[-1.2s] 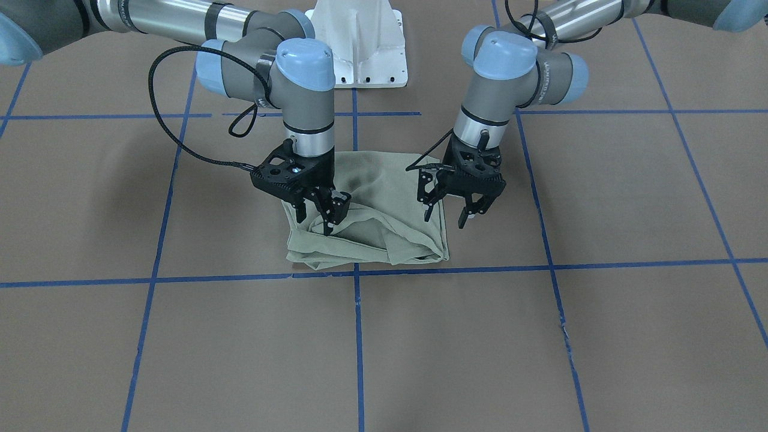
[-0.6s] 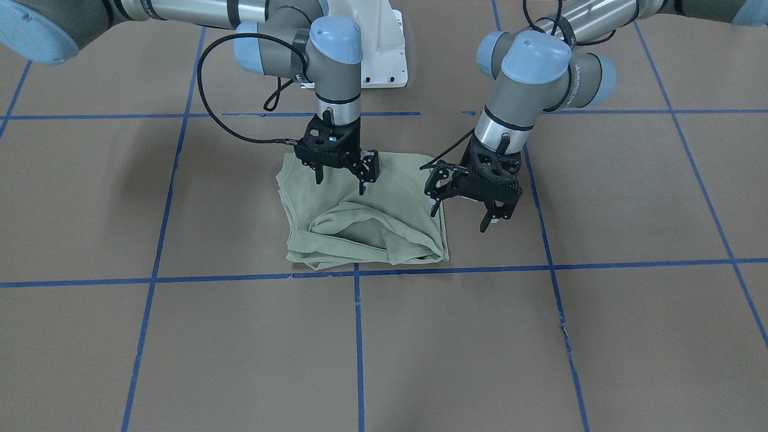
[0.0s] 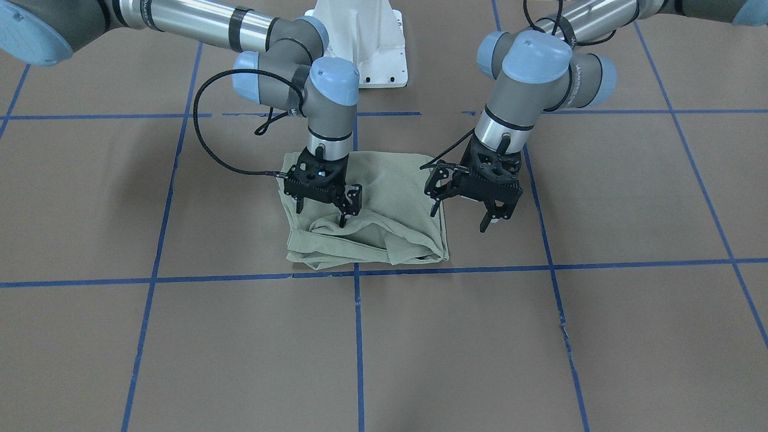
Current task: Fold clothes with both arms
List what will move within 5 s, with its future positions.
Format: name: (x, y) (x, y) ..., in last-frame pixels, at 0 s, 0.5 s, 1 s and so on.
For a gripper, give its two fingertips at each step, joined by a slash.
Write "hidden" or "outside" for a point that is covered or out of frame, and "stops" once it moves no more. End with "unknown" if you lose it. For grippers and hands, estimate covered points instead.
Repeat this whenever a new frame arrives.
robot's left gripper: (479, 230)/(434, 215) (479, 229)/(434, 214) (480, 229)/(434, 214) (480, 229)/(435, 215) (480, 229)/(435, 215) (480, 228)/(434, 214) (480, 229)/(436, 214) (480, 228)/(435, 213) (480, 228)/(435, 213) (497, 215)/(452, 198) (631, 217)/(576, 195)
robot's right gripper: (341, 225)/(302, 213) (283, 298)/(242, 278) (288, 309)/(245, 288) (324, 268)/(293, 250) (330, 252)/(305, 237) (321, 247)/(311, 242) (313, 251)/(313, 251) (293, 268)/(293, 268) (297, 276)/(284, 269) (279, 273)/(234, 259) (129, 240)/(68, 240)

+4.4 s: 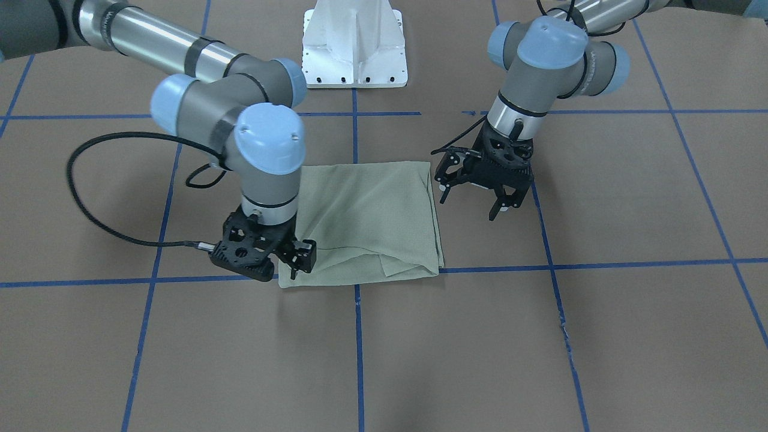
robot's left gripper: (491, 218)/(446, 202) (606, 217)/(552, 195) outside/(710, 175) outside/(752, 145) outside/(756, 138) outside/(754, 141) outside/(756, 146) outside/(761, 144) outside outside outside
robot's right gripper: (289, 275)/(248, 261) (153, 245)/(93, 243) outside outside outside outside outside outside stops

